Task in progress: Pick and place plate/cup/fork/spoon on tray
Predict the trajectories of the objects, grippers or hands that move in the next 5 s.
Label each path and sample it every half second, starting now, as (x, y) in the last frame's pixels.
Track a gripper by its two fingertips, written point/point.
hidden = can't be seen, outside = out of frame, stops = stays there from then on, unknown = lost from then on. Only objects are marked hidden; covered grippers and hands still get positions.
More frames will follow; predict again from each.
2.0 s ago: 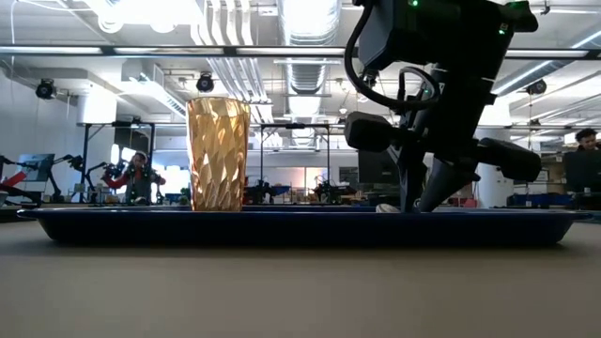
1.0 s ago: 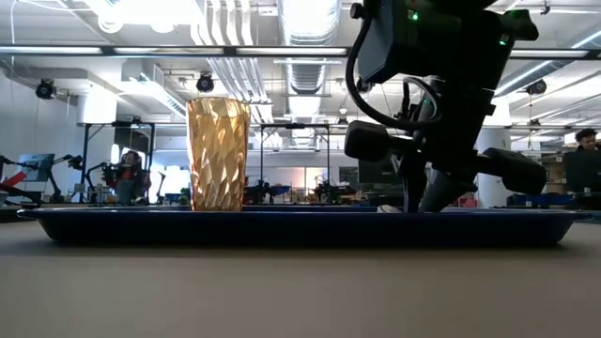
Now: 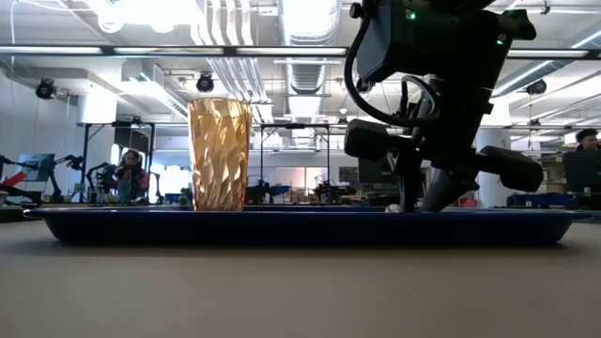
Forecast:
amber faceted cup: (220, 161) (220, 161) (220, 161) (220, 161) (220, 161) (220, 161) (221, 161) (208, 158) (209, 156) (207, 161) (214, 162)
left gripper: outside outside outside (202, 73)/(206, 67) (212, 89)/(219, 83) (222, 114)/(211, 108) (221, 133)/(210, 127) (206, 134)/(201, 129) (208, 135)/(202, 131) (208, 136)/(203, 131) (218, 130)/(212, 122)
right gripper: (407, 220)/(418, 219) (376, 162)/(387, 166) (314, 64)/(325, 71) outside outside outside outside outside outside outside outside

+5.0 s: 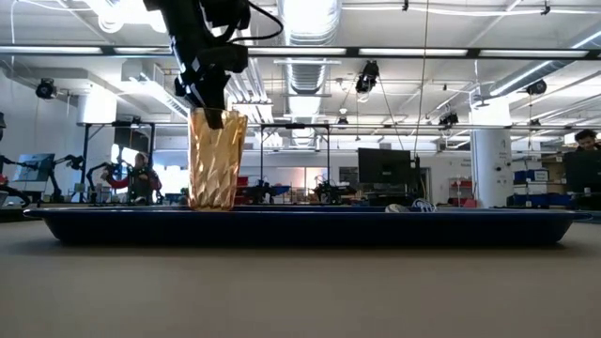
black round plate: hidden hidden hidden hidden hidden hidden hidden hidden (131, 42) (273, 123) (308, 165)
left gripper: (218, 130)/(212, 122) (206, 109)/(203, 104) (137, 86)/(145, 77) (41, 107)/(64, 98) outside outside outside outside outside (226, 145)/(219, 148) (228, 168)/(220, 172)

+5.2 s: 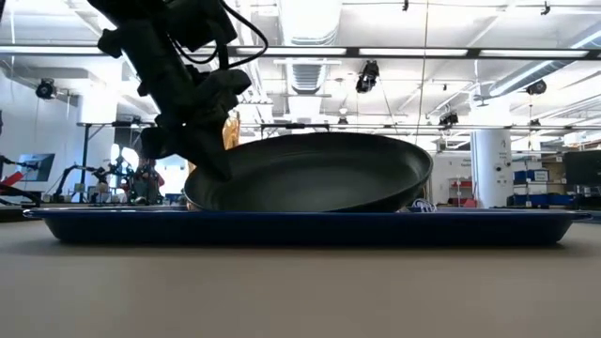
black round plate: (308, 176) (299, 177) (290, 180) (288, 189) (295, 201) (297, 204) (297, 204) (297, 204) (297, 204) (291, 204) (291, 204)
left gripper: (228, 180)/(221, 184) (221, 182)/(213, 186) (214, 183)/(207, 187) (215, 177)/(206, 182) (224, 166)/(211, 173) (264, 48)/(257, 65) (256, 4)/(251, 8) outside outside outside outside
right gripper: outside outside outside outside outside outside (445, 72)/(452, 72) (454, 137)/(462, 137) (434, 189)/(442, 191) (409, 189)/(417, 191) (431, 185)/(439, 187)

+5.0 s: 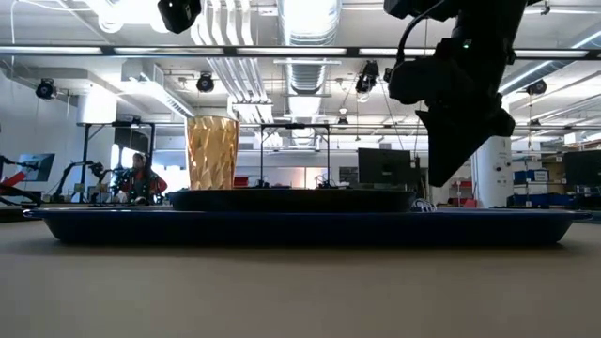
black round plate: (291, 204) (287, 204) (274, 204) stops
right gripper: (431, 185)/(439, 187) (414, 212)/(424, 213) (398, 217)/(409, 218) (403, 209)/(412, 211) (406, 212)/(415, 214) (407, 217)/(417, 219) (418, 220)/(429, 221) (383, 154)/(390, 157) (325, 21)/(330, 24) outside outside

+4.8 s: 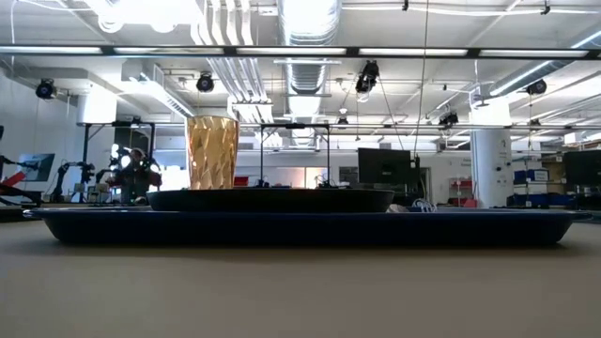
left gripper: outside outside outside (73, 0)/(49, 0) (92, 0)/(62, 0) (128, 23)/(106, 11) (144, 42)/(130, 28) (149, 57)/(136, 42) (149, 58)/(136, 44) (148, 50)/(135, 38) (153, 61)/(142, 49)
right gripper: outside outside outside outside outside (529, 0)/(533, 0) (496, 21)/(500, 16) (475, 52)/(478, 46) (472, 69)/(475, 62) (472, 73)/(474, 66) (468, 86)/(470, 80)

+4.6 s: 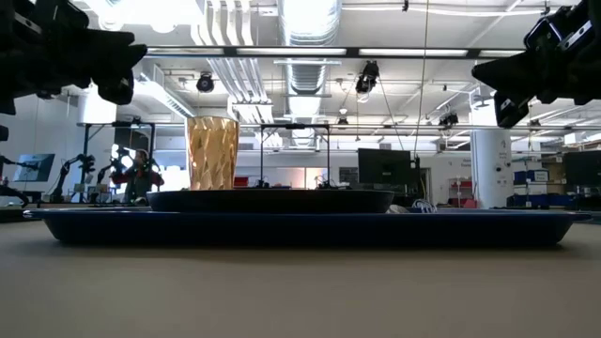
left gripper: (147, 49)/(135, 37) (154, 64)/(143, 53) (161, 80)/(151, 69) (162, 89)/(154, 78) (162, 94)/(156, 84) (162, 87)/(156, 78) (162, 80)/(156, 73) (162, 82)/(157, 74) (162, 89)/(157, 82) stops
right gripper: (471, 73)/(474, 67) (467, 90)/(470, 84) (463, 106)/(465, 100) (463, 109)/(465, 103) (462, 110)/(464, 104) (460, 104)/(462, 98) (458, 98)/(460, 92) (459, 105)/(461, 99) (464, 112)/(466, 106) stops

